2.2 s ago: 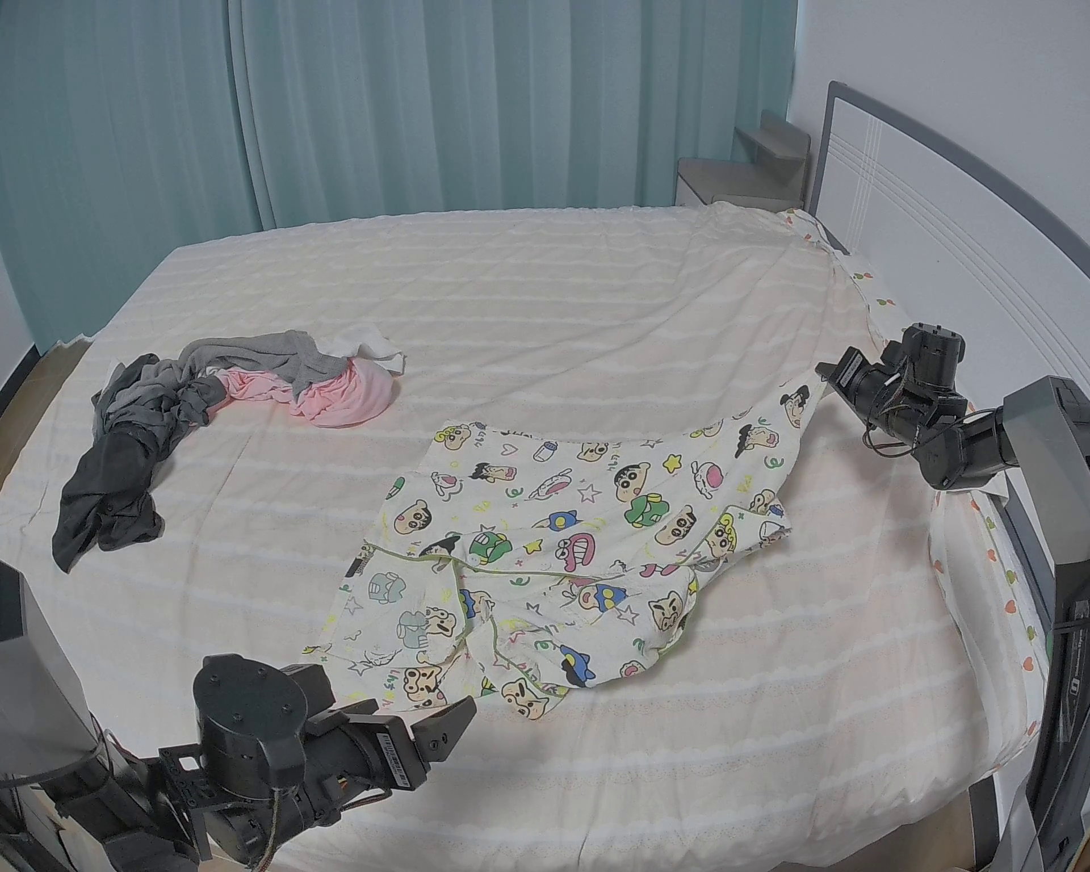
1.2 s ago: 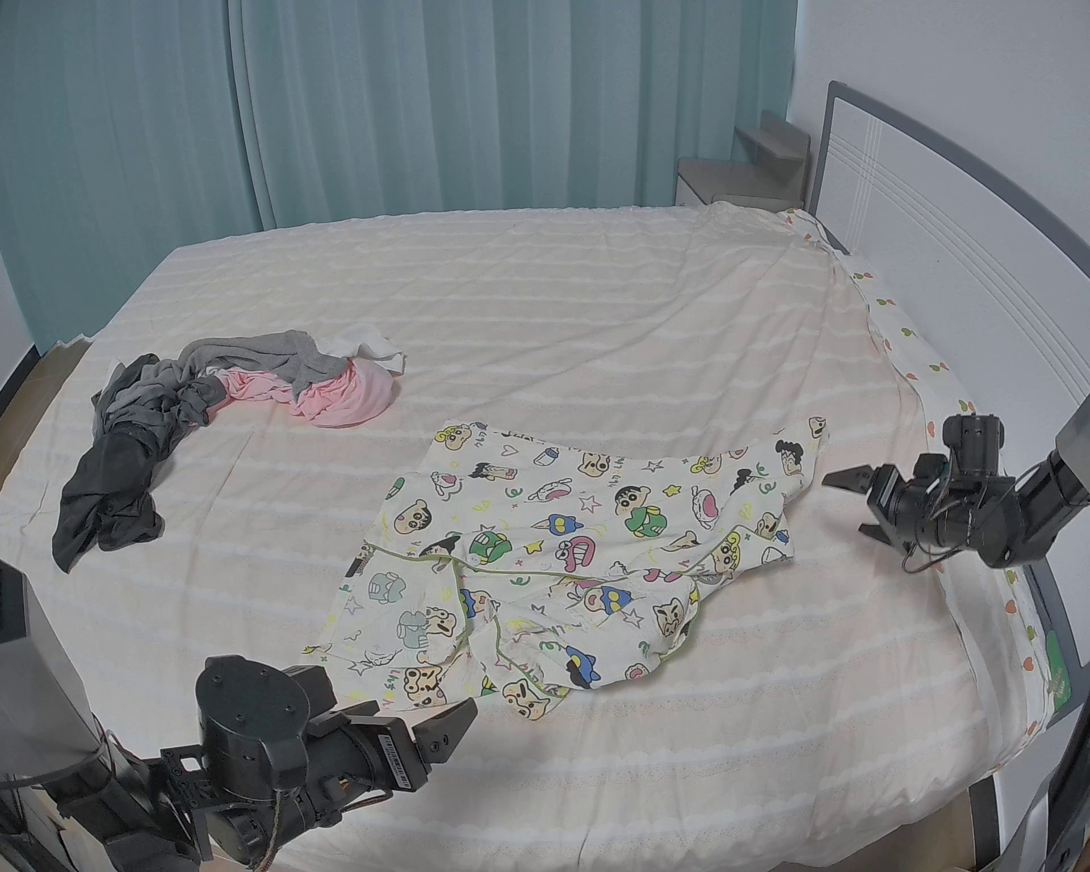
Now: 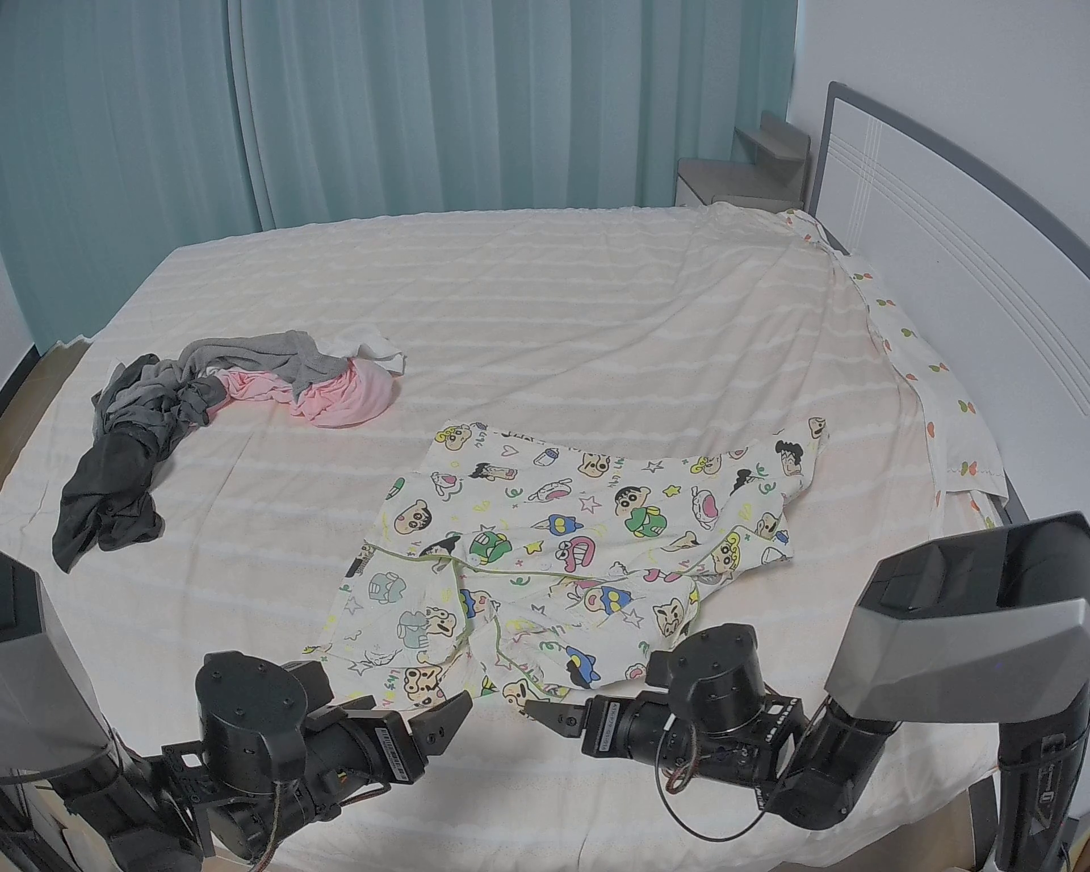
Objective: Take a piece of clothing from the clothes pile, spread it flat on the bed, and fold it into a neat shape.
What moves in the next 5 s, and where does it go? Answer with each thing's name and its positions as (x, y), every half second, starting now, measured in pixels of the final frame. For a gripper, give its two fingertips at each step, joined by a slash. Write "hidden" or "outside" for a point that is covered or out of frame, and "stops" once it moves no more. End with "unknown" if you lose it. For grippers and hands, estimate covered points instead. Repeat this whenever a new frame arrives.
white cartoon-print pajama shirt: (557, 560) (557, 560) (557, 561) (558, 563) (563, 573) (577, 596) (595, 611) stops
robot's left gripper: (371, 700)/(460, 696) (369, 698)/(459, 693) (368, 697)/(457, 692) (367, 696)/(456, 690) (368, 695)/(456, 689) (368, 697)/(457, 691) (370, 703)/(458, 697) (398, 693)/(484, 687) (417, 691)/(507, 699) (441, 636)/(530, 652) (453, 642)/(522, 656)
robot's right gripper: (524, 691)/(597, 700) (492, 671)/(568, 683) (496, 665)/(573, 678) (547, 680)/(551, 680) (605, 724)/(610, 725) (727, 762)/(731, 762) (758, 799)/(762, 798) (725, 801)/(788, 792) (735, 752)/(792, 755) (743, 730)/(796, 739) (742, 731)/(795, 739)

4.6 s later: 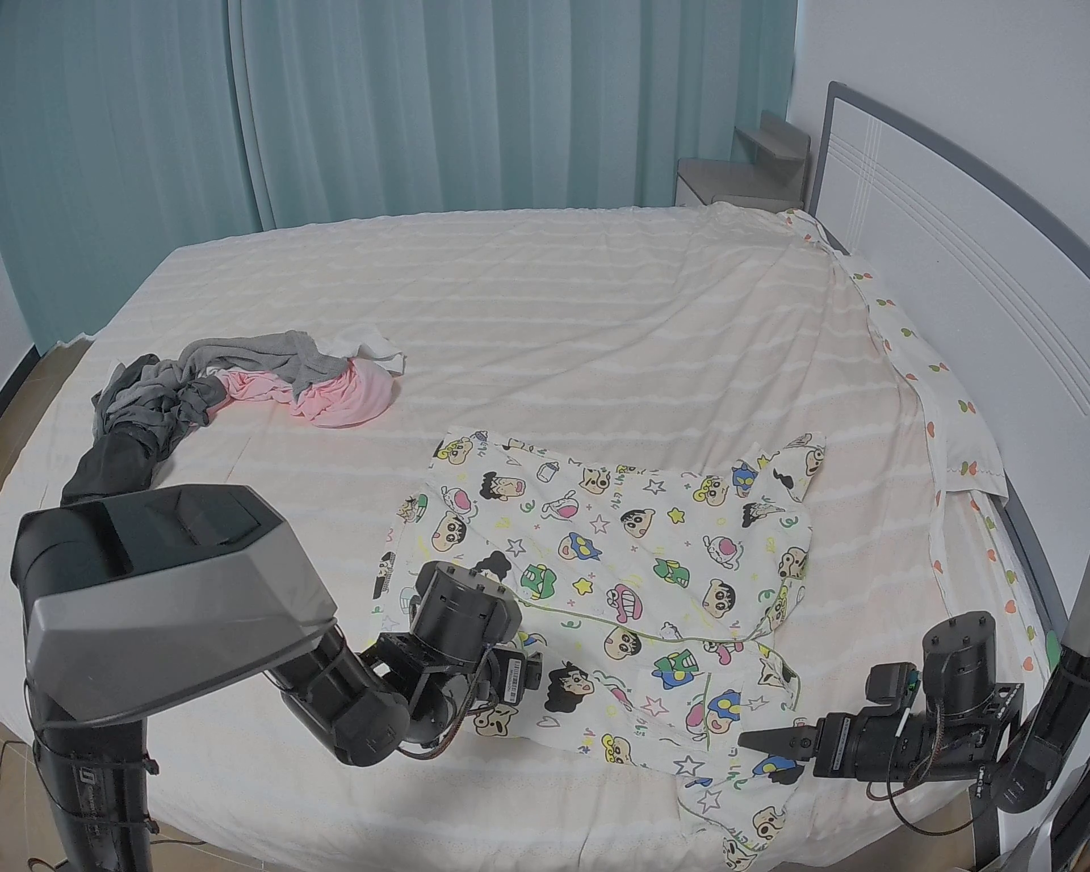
robot's left gripper: (443, 636)/(532, 652) (470, 647)/(504, 654) (464, 634)/(468, 634) (464, 624)/(469, 625) (462, 632)/(549, 643) (494, 653)/(503, 654) (447, 614)/(451, 615) (386, 566)/(389, 566) (377, 552)/(396, 552) (323, 551)/(400, 550) (332, 713)/(409, 688)

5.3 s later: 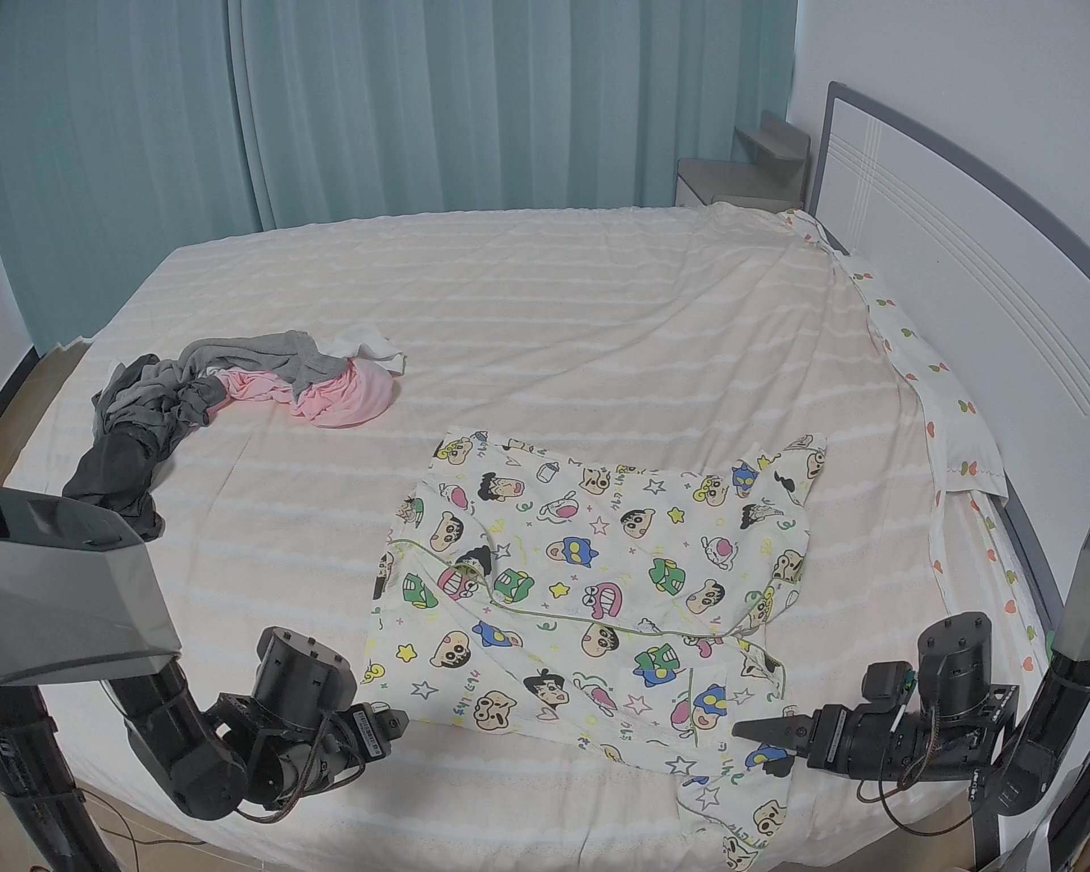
white cartoon-print pajama shirt: (593, 615) (593, 615) (593, 615) (593, 615) (587, 624) (580, 635) (574, 642) stops
robot's left gripper: (326, 740)/(401, 715) (341, 733)/(412, 702) (351, 703)/(421, 674) (385, 687)/(402, 680) (371, 711)/(374, 710) (343, 762)/(347, 762) (330, 778)/(333, 778) (301, 768)/(362, 760) (282, 658)/(358, 642) (325, 516)/(397, 492) (366, 540)/(435, 525)
robot's right gripper: (736, 715)/(785, 734) (726, 707)/(777, 715) (725, 711)/(777, 718) (725, 711)/(777, 719) (725, 711)/(778, 719) (727, 708)/(780, 717) (752, 672)/(802, 680) (781, 609)/(829, 628) (774, 613)/(822, 632) (751, 655)/(802, 668) (723, 703)/(781, 706)

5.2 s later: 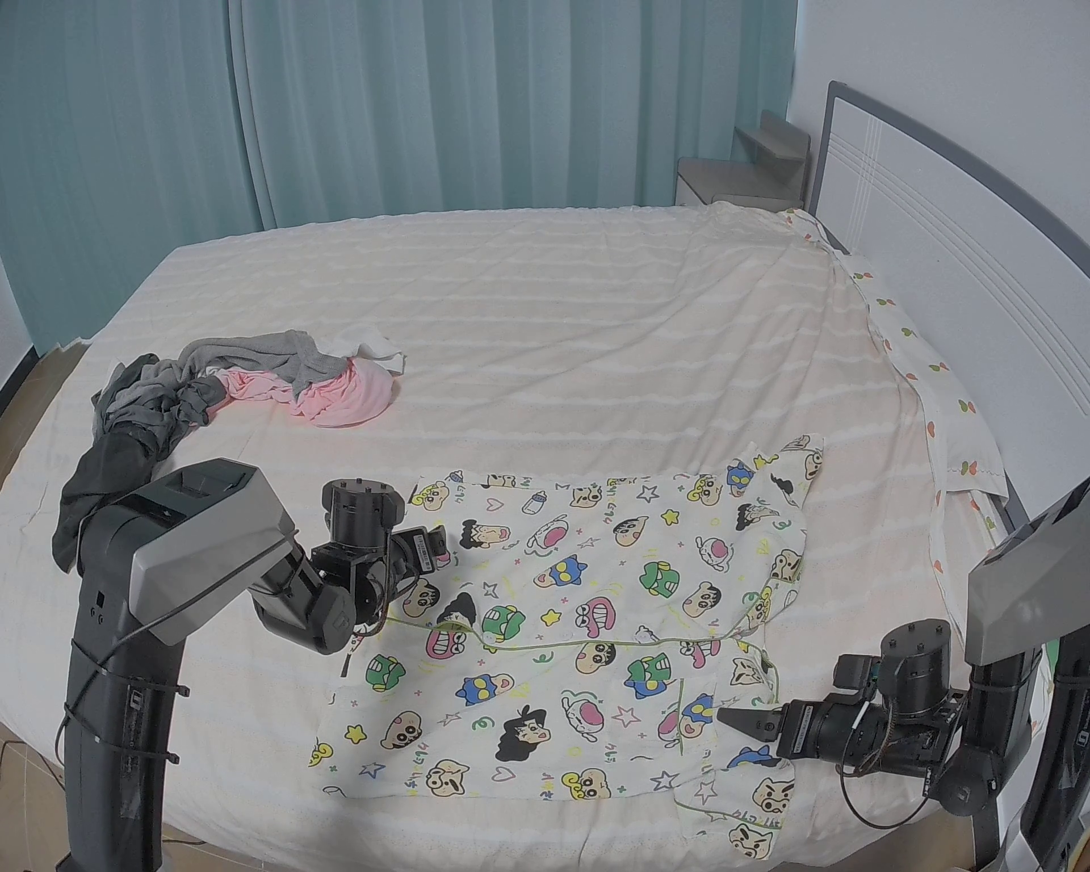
white cartoon-print pajama shirt: (572, 644) (572, 644) (572, 644) (572, 644) (567, 642) (567, 642) (567, 642) (567, 642) (566, 642) (559, 640) (549, 636)
robot's left gripper: (366, 543)/(435, 528) (371, 552)/(438, 538) (398, 554)/(414, 550) (388, 543)/(392, 542) (355, 520)/(358, 519) (338, 508)/(341, 507) (336, 530)/(402, 511) (353, 544)/(420, 527) (387, 549)/(391, 548) (358, 524)/(361, 523) (336, 515)/(339, 514)

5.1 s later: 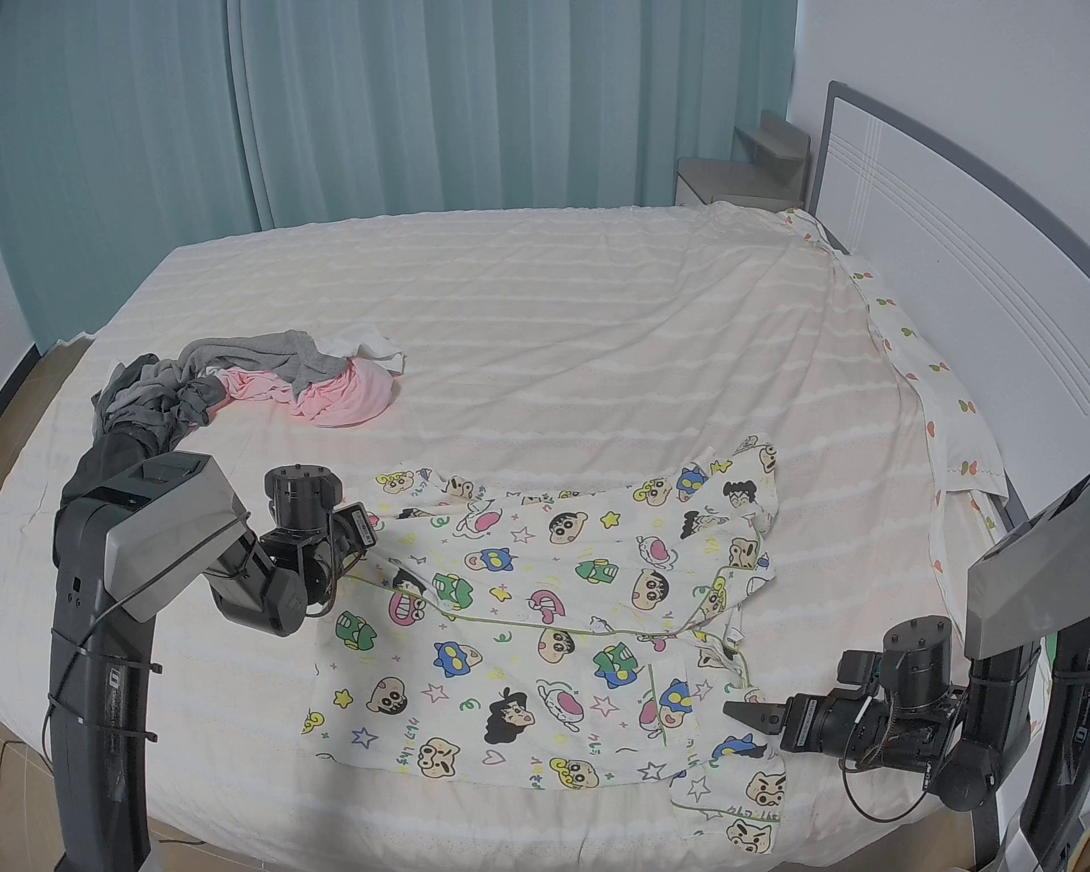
robot's left gripper: (328, 514)/(331, 513) (288, 521)/(336, 501) (264, 514)/(326, 482) (239, 554)/(298, 510) (239, 571)/(293, 525) (247, 592)/(299, 548) (253, 613)/(306, 571) stops
robot's right gripper: (729, 697)/(786, 702) (738, 674)/(793, 683) (764, 593)/(813, 614) (732, 587)/(784, 606) (653, 669)/(714, 670) (594, 778)/(662, 759) (645, 730)/(714, 720) (702, 647)/(761, 657) (683, 653)/(742, 664) (669, 653)/(729, 664) (706, 650)/(708, 651)

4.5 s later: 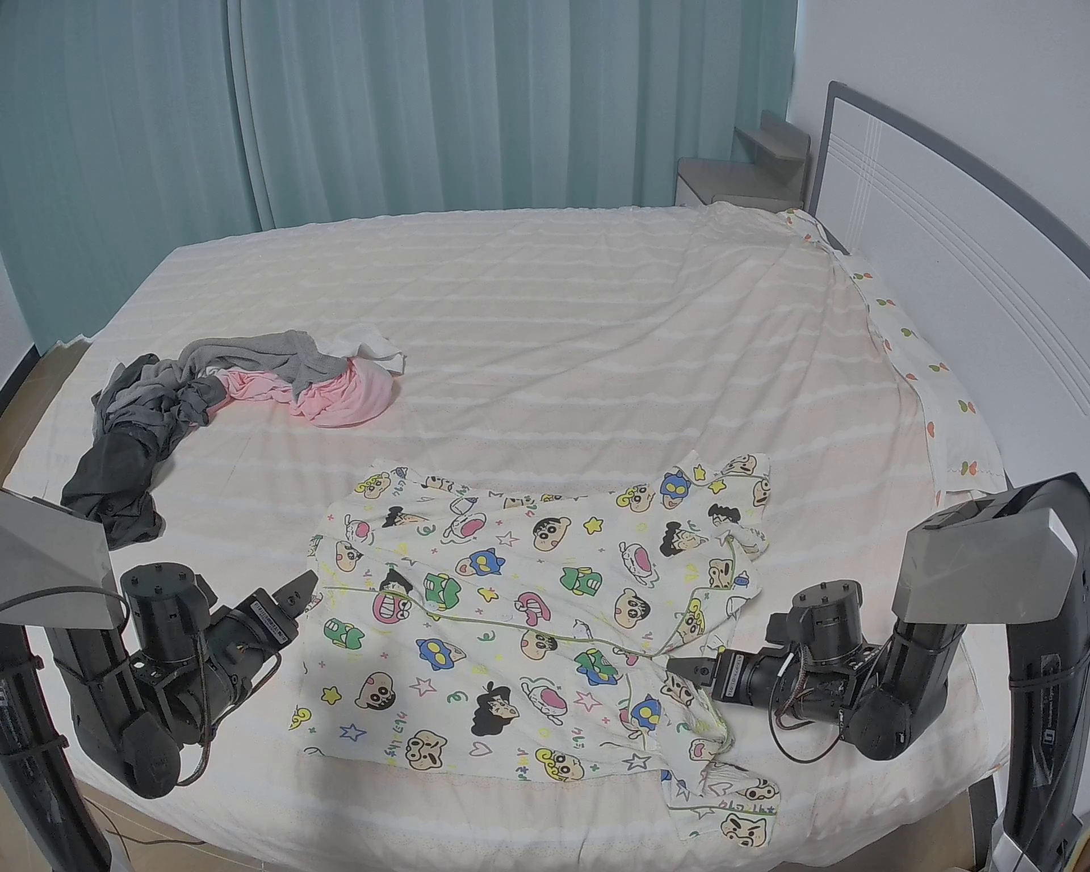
white cartoon-print pajama shirt: (526, 635) (530, 635) (533, 634) (544, 633) (557, 632) stops
robot's left gripper: (254, 618)/(307, 576) (254, 618)/(307, 576) (253, 618)/(307, 577) (253, 618)/(307, 576) (252, 617)/(305, 575) (253, 619)/(306, 577) (287, 663)/(349, 634) (296, 721)/(365, 706) (310, 733)/(378, 720) (341, 733)/(348, 732) (325, 737)/(329, 737)
robot's right gripper: (669, 653)/(729, 664) (706, 650)/(708, 651) (739, 630)/(741, 631) (794, 603)/(797, 604) (835, 588)/(838, 590) (829, 597)/(843, 604) (809, 581)/(852, 613) (813, 592)/(854, 623) (808, 596)/(851, 625) (806, 603)/(848, 631) (803, 615)/(848, 640)

